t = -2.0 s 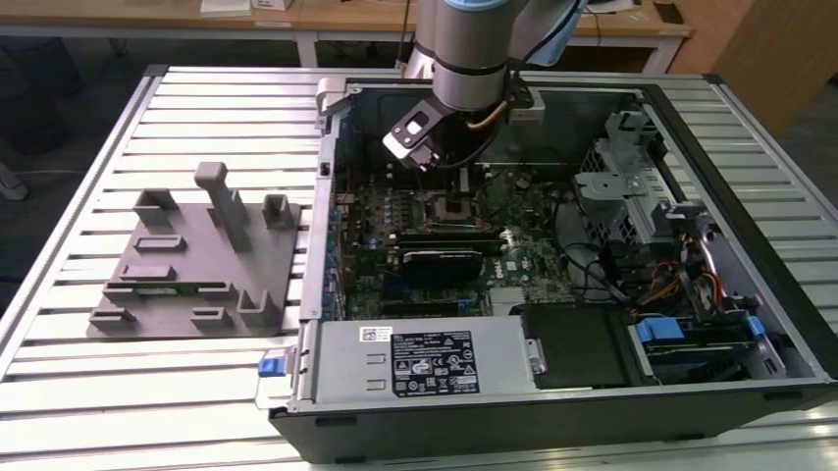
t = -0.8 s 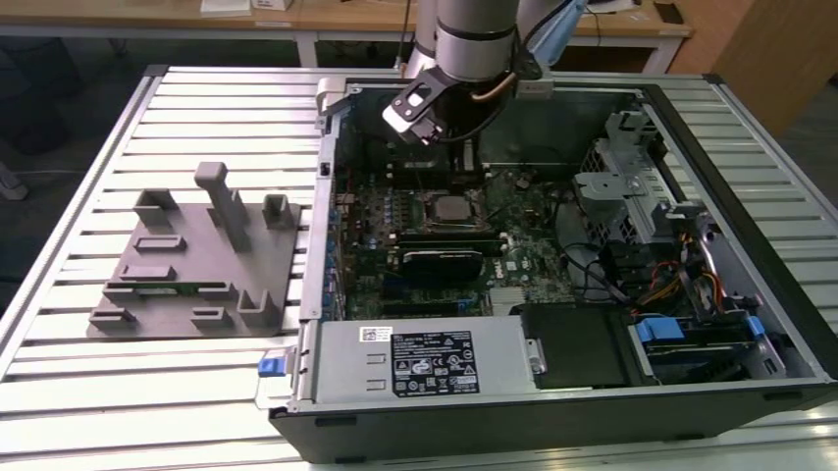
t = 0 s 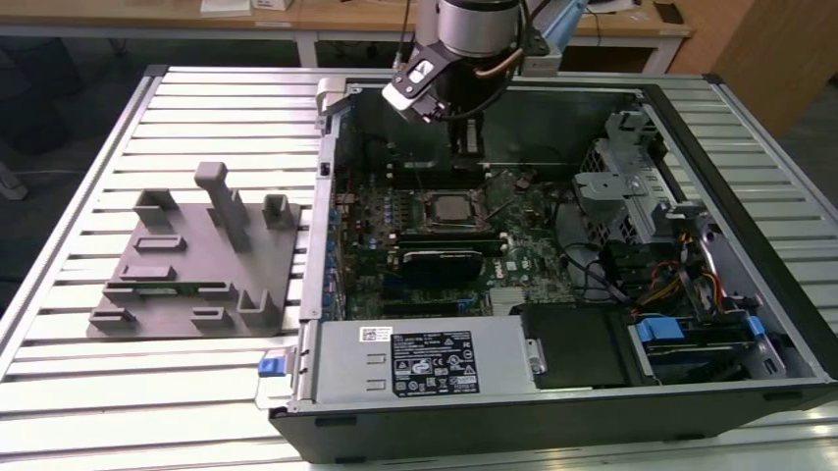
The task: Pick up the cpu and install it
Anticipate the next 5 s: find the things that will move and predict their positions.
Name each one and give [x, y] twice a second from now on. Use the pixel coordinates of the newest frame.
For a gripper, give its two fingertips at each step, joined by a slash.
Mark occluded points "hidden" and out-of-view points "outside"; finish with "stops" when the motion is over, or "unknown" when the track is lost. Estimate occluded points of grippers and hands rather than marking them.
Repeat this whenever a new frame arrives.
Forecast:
gripper: [457, 184]/[457, 184] [457, 182]/[457, 181] [457, 182]/[457, 181] [457, 182]/[457, 181] [459, 181]/[459, 181] [462, 181]/[462, 180] [467, 179]/[467, 179] [473, 177]/[473, 177] [480, 175]/[480, 175] [493, 171]/[493, 171] [502, 169]/[502, 169]

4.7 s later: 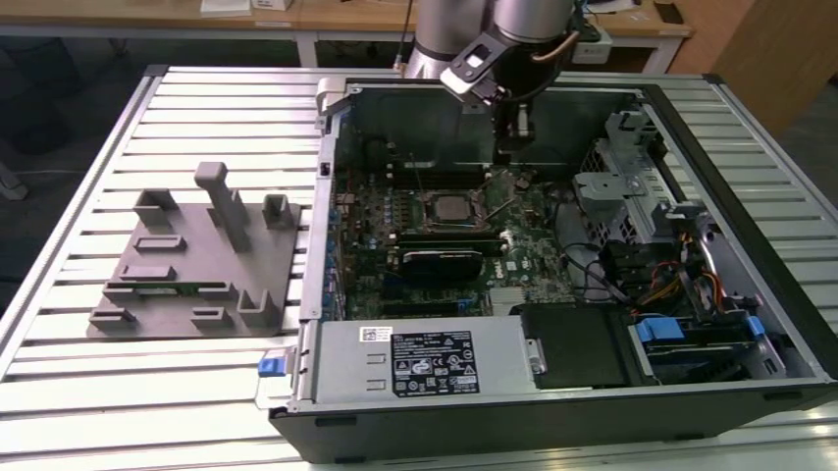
gripper: [497, 170]/[497, 170] [506, 169]/[506, 169] [517, 169]/[517, 169] [522, 171]/[522, 171] [525, 176]/[525, 175] [525, 182]/[525, 182] [524, 188]/[524, 188] [524, 190]/[524, 190] [523, 190]/[523, 190] [516, 191]/[516, 190] [509, 191]/[509, 190]

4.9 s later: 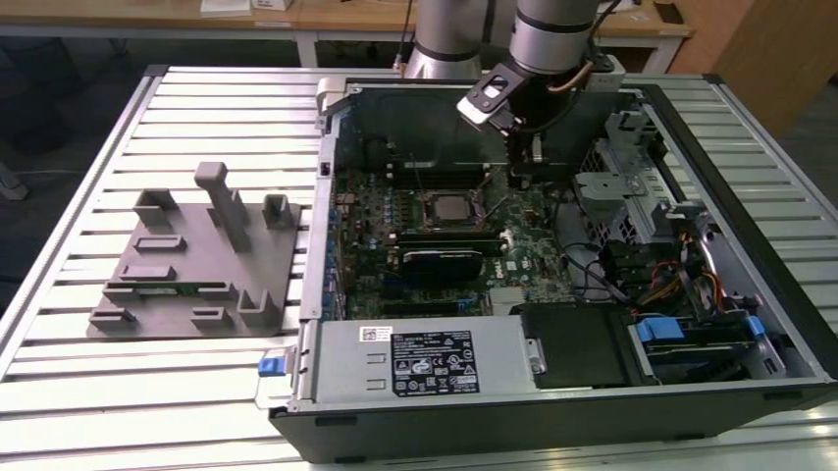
metal CPU socket retention plate: [494, 192] [487, 191] [481, 190] [473, 193] [465, 198] [458, 203] stops
gripper: [511, 191]/[510, 190] [504, 191]/[504, 190] [494, 191]/[494, 191] [489, 191]/[489, 191] [488, 191]/[488, 191] [481, 193]/[480, 193] [480, 193]/[480, 193] [477, 196]/[477, 196] [471, 201]/[471, 201] [464, 203]/[464, 203] [457, 201]/[457, 201]

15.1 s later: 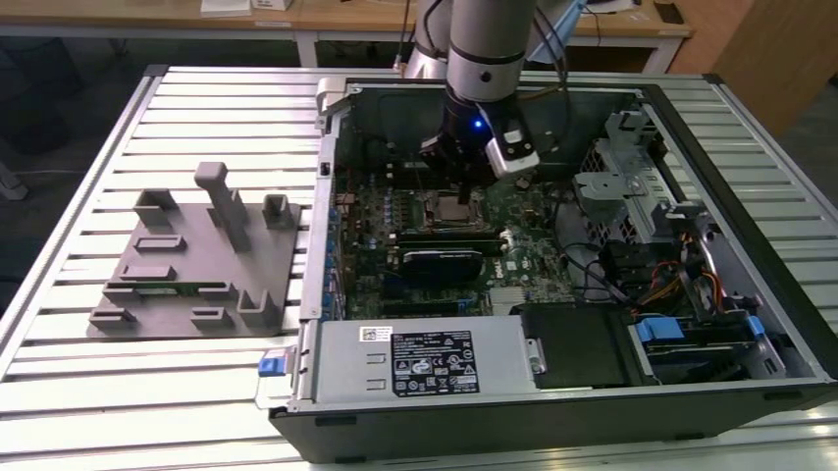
gripper: [462, 206]/[461, 206] [462, 208]/[461, 208] [461, 208]/[461, 208] [455, 208]/[455, 208] [447, 209]/[447, 209] [441, 210]/[440, 210] [438, 211]/[438, 211] [435, 209]/[434, 209] stops

